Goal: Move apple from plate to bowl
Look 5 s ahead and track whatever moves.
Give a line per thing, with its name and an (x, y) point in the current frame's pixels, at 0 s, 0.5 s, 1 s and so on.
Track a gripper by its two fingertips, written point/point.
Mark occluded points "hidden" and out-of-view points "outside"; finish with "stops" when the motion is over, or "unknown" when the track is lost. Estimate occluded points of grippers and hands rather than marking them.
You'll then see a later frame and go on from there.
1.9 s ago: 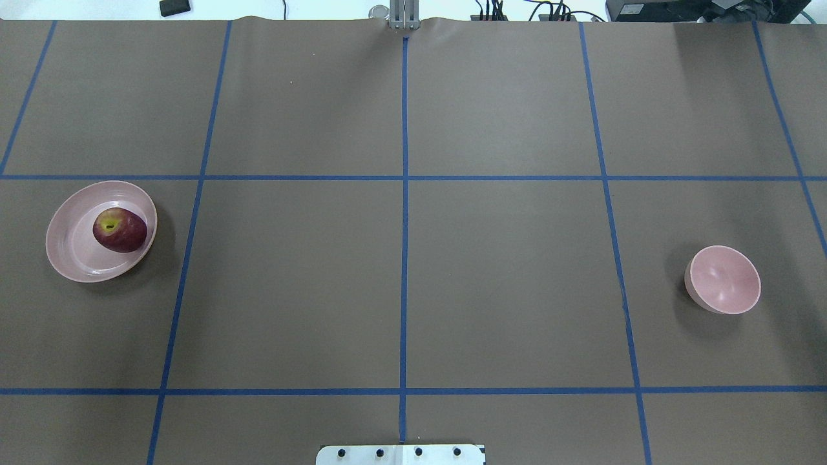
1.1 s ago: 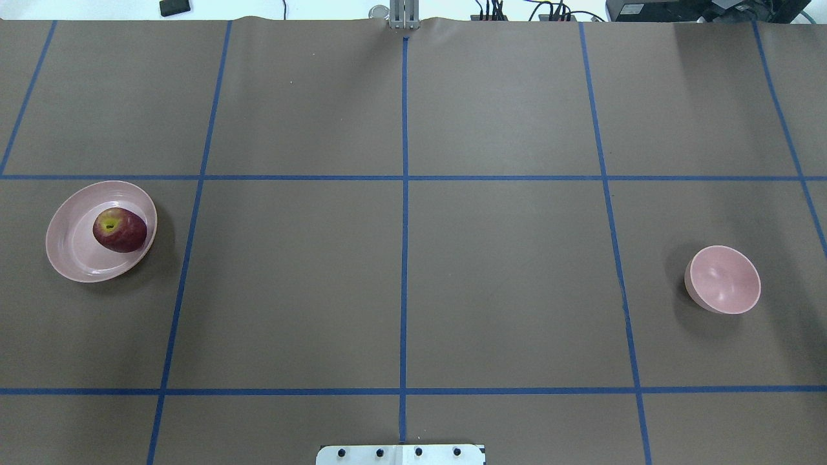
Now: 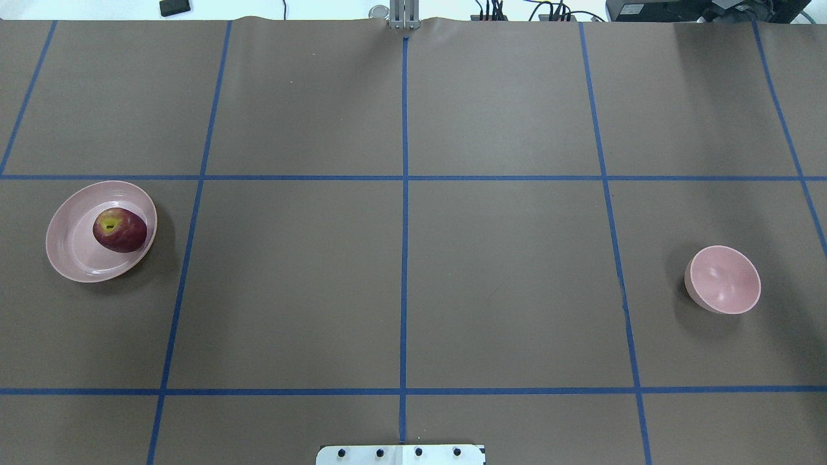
small pink bowl: (722, 279) (722, 279) (722, 279) (722, 279) (722, 279) (709, 264) (693, 247) (658, 211) (621, 172) (587, 157) (554, 159)
robot's left gripper: outside outside outside outside outside outside outside outside/(34, 174) (28, 185)/(82, 182) (65, 193)/(116, 190) (79, 199)/(130, 198)
robot's right gripper: outside (776, 181)/(819, 181) (732, 240)/(770, 236) (731, 263)/(768, 258) (727, 274)/(755, 270) (735, 273)/(737, 273) (717, 252)/(719, 251) (686, 213)/(687, 214) (648, 178)/(650, 179) (615, 165)/(617, 166) (580, 168)/(582, 168)

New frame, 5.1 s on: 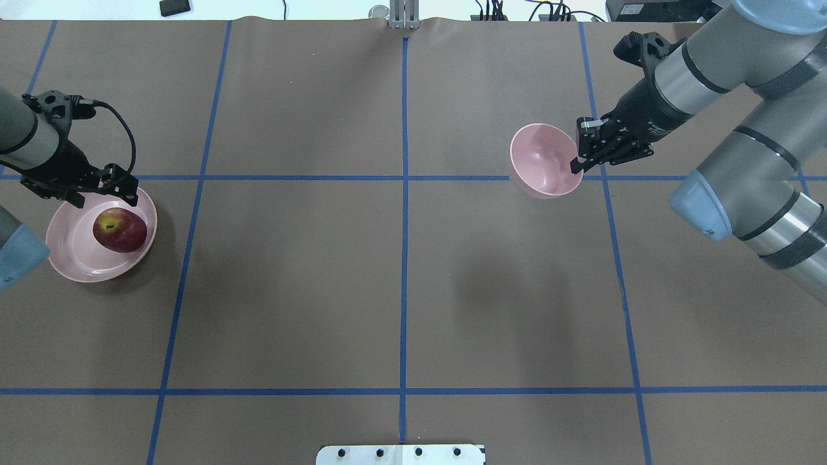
small pink bowl: (545, 160) (523, 162) (500, 165) (483, 170) (471, 176) (454, 181) (427, 189) (406, 186) (400, 190) stops
red apple: (120, 230) (120, 230) (120, 230) (121, 230) (119, 230) (112, 227) (141, 191) (154, 183) (171, 181) (230, 175) (326, 169)
robot's left gripper: (83, 202)/(133, 201) (93, 214)/(142, 214) (92, 221)/(142, 221) (95, 225)/(143, 226) (101, 228)/(144, 229) (91, 222)/(136, 222) (120, 185)/(170, 184) (131, 179)/(181, 178) (139, 178)/(189, 177) (204, 174)/(253, 167) (308, 172)/(352, 159)
robot's right gripper: (574, 169)/(576, 169) (558, 174)/(560, 174) (531, 172)/(533, 173) (512, 177)/(514, 177) (505, 182)/(507, 182) (486, 186)/(488, 186) (459, 191)/(461, 191) (438, 188)/(439, 188) (427, 190)/(434, 190) (420, 167)/(458, 171) (466, 147)/(513, 152)

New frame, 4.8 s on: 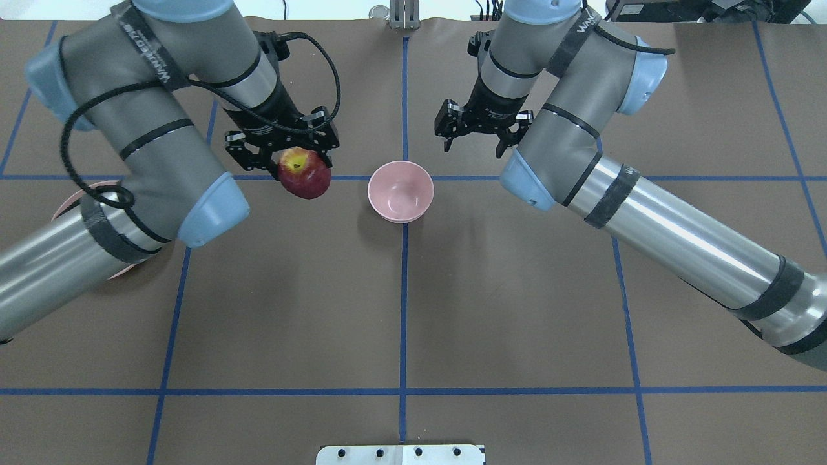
red apple: (304, 172) (368, 167) (394, 174) (398, 183) (399, 186) stops
robot's left gripper: (278, 174)/(324, 163) (347, 169)/(389, 157) (373, 176)/(413, 165) (377, 184)/(417, 172) (376, 181)/(421, 166) (316, 159)/(365, 148) (124, 120)/(179, 118) outside outside outside outside
robot's right gripper: (447, 149)/(494, 155) (499, 148)/(546, 151) (532, 154)/(579, 155) (538, 154)/(585, 155) (536, 147)/(584, 149) (588, 130)/(636, 130) (701, 127)/(750, 121) (797, 128)/outside outside outside outside

